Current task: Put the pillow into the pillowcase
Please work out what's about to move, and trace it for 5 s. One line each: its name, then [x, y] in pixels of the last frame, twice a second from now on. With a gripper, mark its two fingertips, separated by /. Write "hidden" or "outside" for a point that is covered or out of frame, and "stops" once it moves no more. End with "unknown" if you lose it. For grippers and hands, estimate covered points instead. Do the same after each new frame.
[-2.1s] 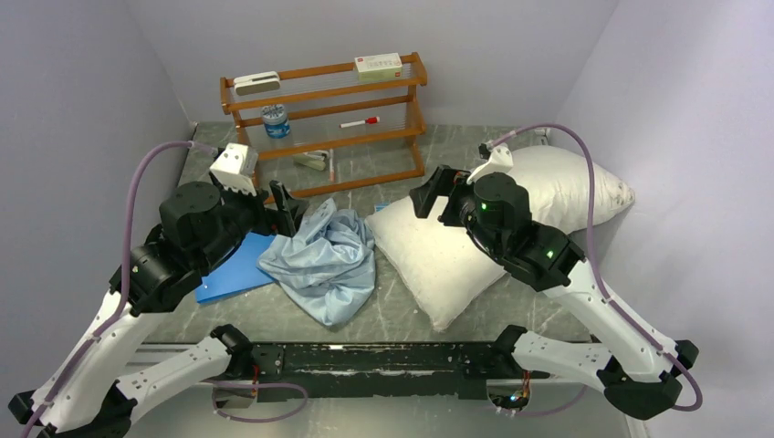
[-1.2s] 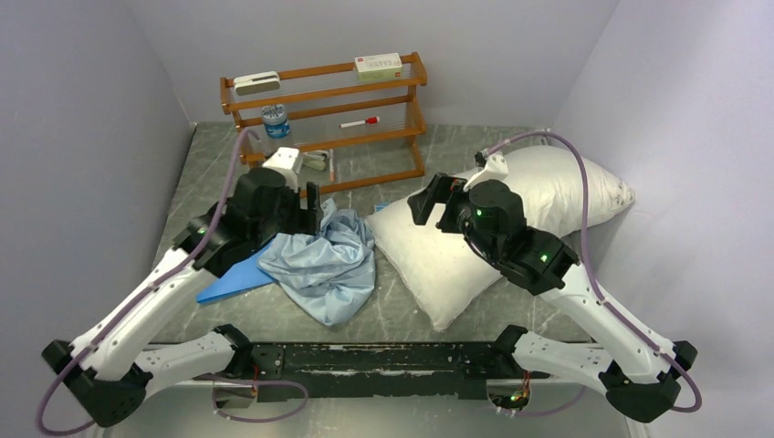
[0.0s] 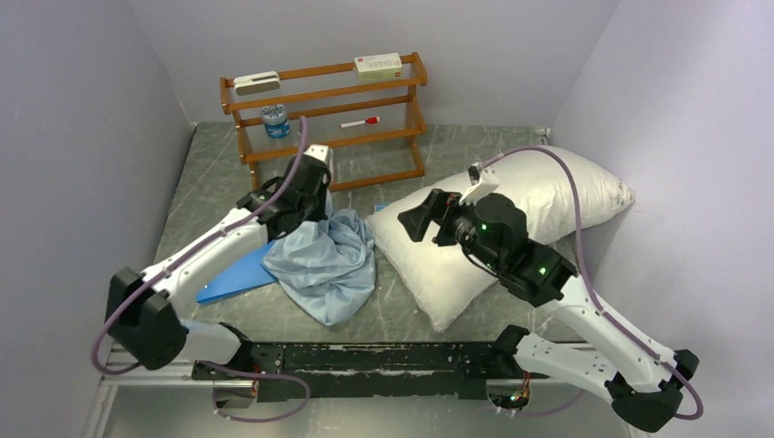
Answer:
light blue pillowcase: [324, 258] [309, 237] [289, 220] [290, 213] [324, 211] [378, 229] [407, 240] [409, 241] [409, 241] [394, 224] [364, 193]
robot's left gripper: [321, 207]/[321, 207] [279, 156]/[279, 156] [240, 127]/[240, 127] [219, 121]/[219, 121] [167, 115]/[167, 115] [265, 178]/[265, 178] [296, 210]/[322, 216] [319, 274]/[339, 278] [339, 269]/[358, 271] [337, 233]/[337, 233] [215, 129]/[215, 129]
robot's right gripper: [400, 214]/[431, 214] [362, 233]/[386, 230] [335, 252]/[356, 241] [329, 268]/[333, 265] [418, 168]/[418, 168] [435, 168]/[436, 168] [452, 173]/[452, 173] [452, 174]/[452, 174] [449, 174]/[449, 174] [449, 175]/[449, 175] [483, 142]/[483, 142]

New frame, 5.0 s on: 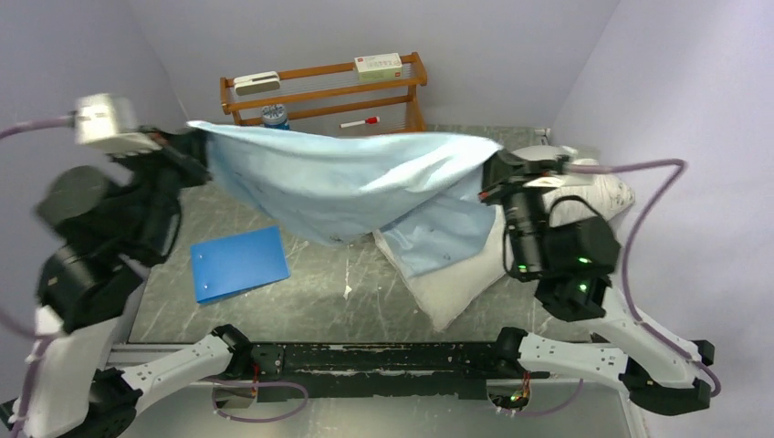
white pillow: [496, 227] [496, 227] [496, 227] [496, 227] [496, 227] [496, 227] [493, 225] [464, 218] [458, 228] [459, 239] [460, 245]
light blue pillowcase: [362, 191] [311, 195] [278, 203] [284, 219] [314, 239] [322, 240] stops
robot's left gripper: [206, 125]/[206, 125] [163, 128]/[163, 128] [94, 128]/[94, 128] [306, 221]/[306, 221] [340, 248]/[347, 252] [316, 222]/[343, 239] [299, 223]/[329, 238] [285, 220]/[318, 229] [278, 213]/[312, 219] [253, 206]/[290, 209] [249, 210]/[287, 212]
robot's right gripper: [488, 139]/[488, 139] [415, 117]/[416, 117] [361, 124]/[361, 124] [390, 160]/[426, 167] [464, 164]/[493, 189] [486, 184]/[505, 212] [495, 200]/[496, 200] [493, 166]/[493, 166] [480, 159]/[481, 159] [462, 182]/[462, 181] [448, 209]/[448, 208]

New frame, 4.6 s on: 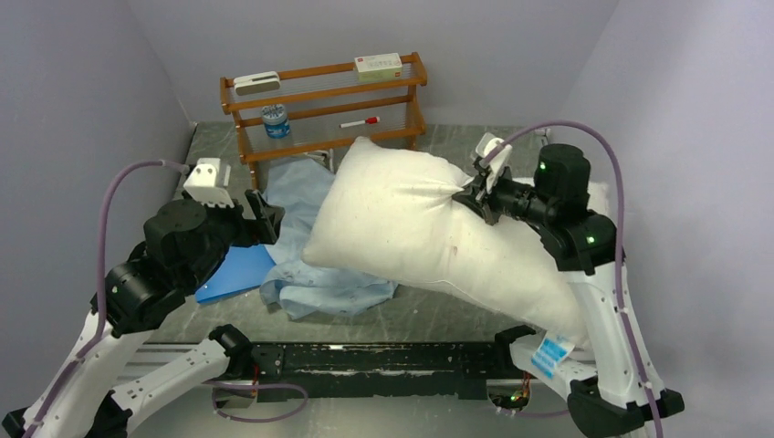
white pillow: [462, 242] [460, 246] [454, 246] [453, 248] [453, 250] [455, 250] [466, 236] [496, 219] stops
robot's left gripper: [246, 206]/[284, 208] [250, 212]/[288, 215] [246, 215]/[284, 218] [239, 215]/[278, 218] [237, 216]/[276, 218] [243, 217]/[279, 223] [275, 211]/[305, 225] [326, 239]/[334, 263] [341, 267]/[338, 291] [343, 263]/[340, 288] [342, 252]/[342, 267]
robot's right gripper: [455, 192]/[455, 191] [445, 209]/[447, 206] [408, 202]/[430, 179] [375, 211]/[397, 184] [373, 218]/[391, 192] [380, 207]/[381, 207] [423, 171]/[424, 171] [470, 152]/[471, 152] stops

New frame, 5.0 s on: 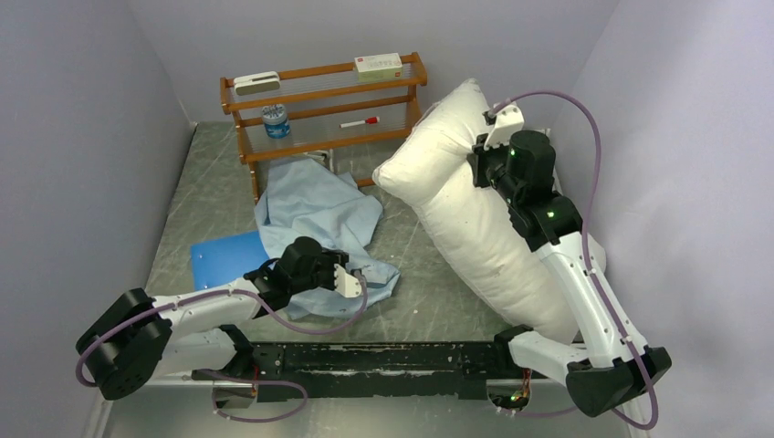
white pillow: [496, 219] [496, 220] [493, 224] [487, 235] [481, 246] [451, 272] [433, 281] [434, 277] [440, 271] stops
robot's left gripper: [342, 252]/[342, 267] [343, 259]/[342, 276] [343, 262]/[343, 262] [352, 204]/[352, 204] [331, 160]/[331, 160] [342, 143]/[342, 143] [338, 161]/[338, 161] [336, 171]/[336, 171] [336, 193]/[336, 193] [304, 205]/[324, 212] [287, 220]/[310, 226]
robot's right gripper: [472, 155]/[472, 155] [474, 157]/[474, 157] [469, 160]/[470, 160] [463, 177]/[464, 177] [451, 200]/[452, 200] [394, 250]/[394, 250] [367, 256]/[367, 256] [371, 256]/[372, 255] [373, 249]/[374, 249] [390, 241]/[390, 241] [389, 242]/[389, 242]

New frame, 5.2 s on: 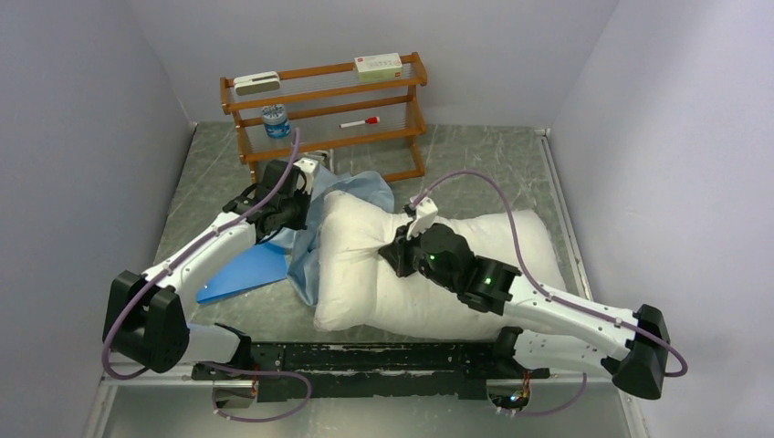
white pillow: [437, 270] [434, 273] [435, 267] [439, 258] [437, 256] [434, 256] [432, 253] [429, 248] stops
light blue pillowcase: [324, 226] [319, 220] [322, 221] [325, 218] [323, 217] [323, 219] [323, 217] [325, 212] [327, 204] [323, 201] [312, 219]
robot's left gripper: [304, 218]/[304, 218] [292, 203]/[292, 203] [306, 222]/[306, 222] [317, 231]/[317, 231] [323, 243]/[323, 243] [325, 240]/[325, 240] [324, 235]/[324, 235] [336, 221]/[336, 221] [337, 223]/[337, 223] [354, 236]/[354, 236] [349, 249]/[354, 251]
robot's right gripper: [383, 248]/[383, 248] [366, 250]/[366, 250] [377, 224]/[378, 224] [386, 198]/[386, 198] [353, 210]/[375, 205] [359, 250]/[381, 220] [358, 231]/[358, 231] [362, 210]/[363, 210] [375, 202]/[376, 202] [373, 207]/[374, 207] [365, 212]/[392, 210]

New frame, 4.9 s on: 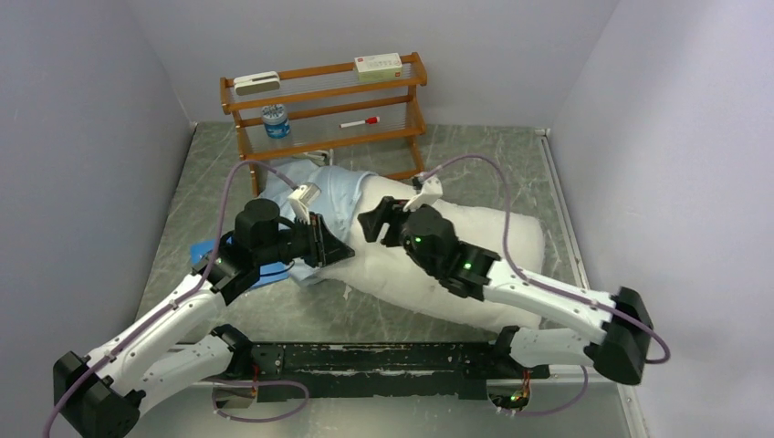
light blue pillowcase: [312, 218] [313, 224] [313, 226] [311, 231] [315, 233] [327, 225] [334, 214] [331, 209] stops
robot's left gripper: [351, 251]/[354, 252] [330, 197]/[349, 206] [342, 186]/[363, 196] [352, 186]/[359, 189] [373, 175]/[373, 175] [396, 202]/[396, 202] [360, 199]/[379, 208] [288, 202]/[310, 199] [279, 217]/[308, 214] [276, 226]/[304, 222] [275, 228]/[299, 224]
robot's right gripper: [361, 214]/[385, 214] [401, 166]/[436, 162] [392, 191]/[413, 186] [390, 206]/[390, 206] [387, 208]/[387, 208] [402, 200]/[402, 200] [413, 193]/[429, 196] [371, 211]/[399, 195] [334, 266]/[351, 228] [337, 289]/[340, 254] [345, 254]/[345, 253]

